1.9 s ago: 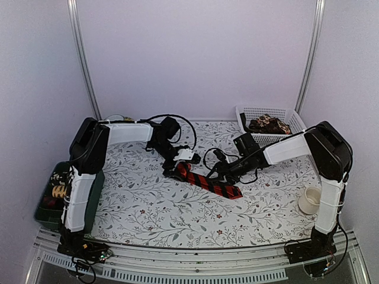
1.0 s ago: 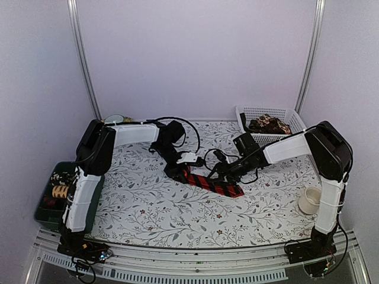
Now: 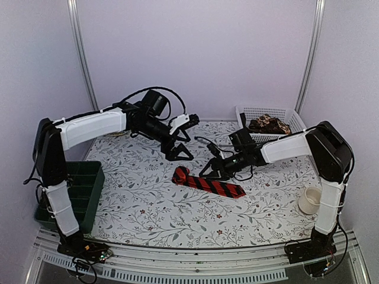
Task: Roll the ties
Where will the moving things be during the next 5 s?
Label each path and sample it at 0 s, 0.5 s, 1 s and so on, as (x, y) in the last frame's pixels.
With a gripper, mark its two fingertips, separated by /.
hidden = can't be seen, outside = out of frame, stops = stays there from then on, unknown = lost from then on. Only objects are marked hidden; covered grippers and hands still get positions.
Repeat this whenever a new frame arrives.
red and black striped tie: (208, 184) (208, 184) (208, 184) (208, 184) (208, 184) (209, 184) (209, 185) (208, 185) (208, 184) (202, 180) (200, 179)
robot's left gripper: (189, 141)/(192, 159) (159, 162)/(172, 166) (159, 162)/(171, 161) (159, 164)/(171, 162) (163, 164)/(173, 161) (170, 174)/(179, 168) (176, 177)/(184, 171) (180, 179)/(186, 174) (181, 177)/(184, 175) (176, 168)/(180, 168) (179, 163)/(183, 165)
robot's right gripper: (200, 176)/(207, 179) (185, 153)/(190, 158) (174, 165)/(178, 169) (176, 168)/(181, 172) (181, 172)/(185, 176) (185, 171)/(189, 175) (190, 178)/(194, 182) (190, 178)/(194, 182) (190, 178)/(194, 182) (200, 170)/(207, 175) (214, 171)/(221, 176)

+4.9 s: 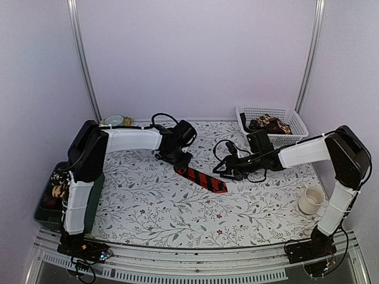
red and black striped tie: (200, 179) (202, 180) (204, 180) (207, 183) (211, 185) stops
robot's left gripper: (178, 163)/(183, 165) (182, 166)/(186, 169) (186, 169)/(188, 174) (186, 169)/(191, 179) (189, 167)/(197, 181) (190, 163)/(203, 183) (193, 161)/(206, 181) (192, 147)/(210, 158) (176, 158)/(186, 159) (178, 166)/(187, 166) (177, 165)/(190, 163)
robot's right gripper: (213, 171)/(220, 175) (219, 168)/(226, 173) (222, 167)/(228, 172) (222, 167)/(228, 172) (222, 167)/(228, 172) (222, 167)/(228, 172) (222, 165)/(228, 171) (217, 159)/(223, 164) (195, 159)/(200, 164) (191, 165)/(196, 170) (195, 173)/(200, 178)

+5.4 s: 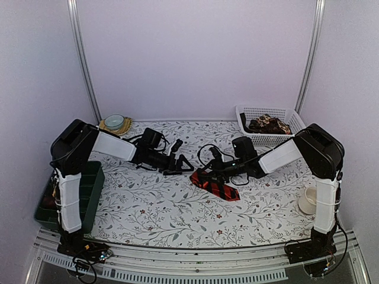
robot's left gripper: (182, 172)/(193, 170) (190, 176)/(199, 174) (194, 180)/(199, 178) (196, 180)/(198, 179) (194, 179)/(198, 177) (194, 179)/(200, 175) stops
robot's right gripper: (199, 175)/(203, 179) (200, 175)/(204, 180) (201, 176)/(205, 180) (201, 176)/(205, 180) (203, 173)/(212, 178) (201, 172)/(216, 165) (195, 182)/(208, 169) (196, 183)/(206, 171) (197, 182)/(204, 174) stops

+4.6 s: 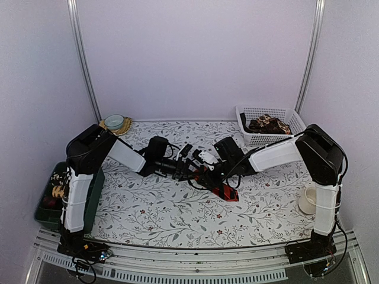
red and black striped tie: (214, 185) (214, 185) (215, 185) (214, 181) (212, 175) (212, 174) (210, 172) (208, 172) (211, 172) (215, 174) (217, 176)
robot's left gripper: (197, 177)/(202, 173) (195, 177)/(201, 175) (196, 178)/(200, 177) (196, 177)/(198, 176) (193, 169)/(197, 169) (192, 166)/(198, 167) (191, 164)/(197, 165) (192, 163)/(197, 164) (197, 161)/(202, 165) (198, 161)/(204, 166) (201, 162)/(208, 170)
robot's right gripper: (197, 183)/(203, 175) (196, 183)/(202, 176) (197, 182)/(205, 174) (198, 187)/(211, 175) (221, 173)/(235, 172) (225, 171)/(231, 172) (219, 183)/(221, 183) (215, 185)/(217, 185) (219, 181)/(224, 181) (228, 177)/(236, 179) (234, 166)/(240, 172)

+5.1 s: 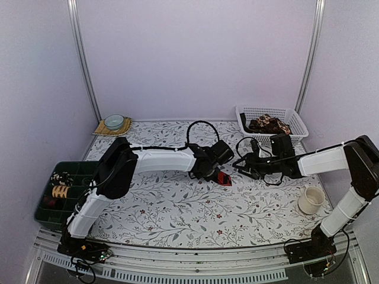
robot's left gripper: (201, 163)/(208, 171) (200, 163)/(215, 179) (204, 167)/(220, 183) (202, 165)/(218, 182) (205, 153)/(218, 173) (198, 144)/(197, 166) (203, 156)/(196, 177) (206, 157)/(199, 177) (207, 159)/(200, 179) (208, 157)/(202, 176) (206, 163)/(202, 176)
robot's right gripper: (233, 165)/(238, 171) (227, 173)/(232, 180) (226, 174)/(231, 179) (225, 174)/(230, 179) (224, 171)/(230, 175) (222, 171)/(229, 176) (224, 171)/(231, 175) (217, 171)/(224, 176) (214, 166)/(219, 170) (213, 168)/(217, 172) (211, 168)/(216, 172)

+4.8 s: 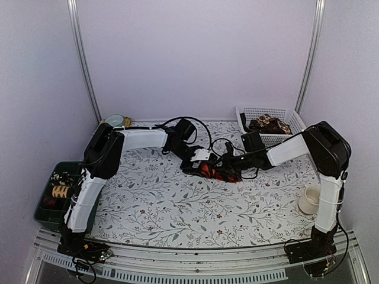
red and black striped tie: (219, 173) (217, 170) (213, 172) (211, 171) (209, 170) (209, 170) (209, 170) (213, 187) (215, 194) stops
robot's left gripper: (207, 162)/(202, 176) (205, 164)/(202, 174) (200, 171)/(199, 180) (195, 172)/(195, 180) (193, 173)/(194, 180) (193, 173)/(194, 181) (193, 173)/(194, 181) (195, 186)/(195, 194) (198, 193)/(198, 201) (199, 190)/(199, 199) (197, 186)/(197, 207)
robot's right gripper: (211, 167)/(216, 171) (211, 168)/(216, 172) (218, 166)/(224, 171) (223, 163)/(229, 168) (223, 157)/(229, 161) (218, 153)/(223, 157) (217, 161)/(223, 165) (224, 180)/(230, 183) (228, 191)/(234, 194) (229, 192)/(236, 195) (230, 190)/(240, 195)

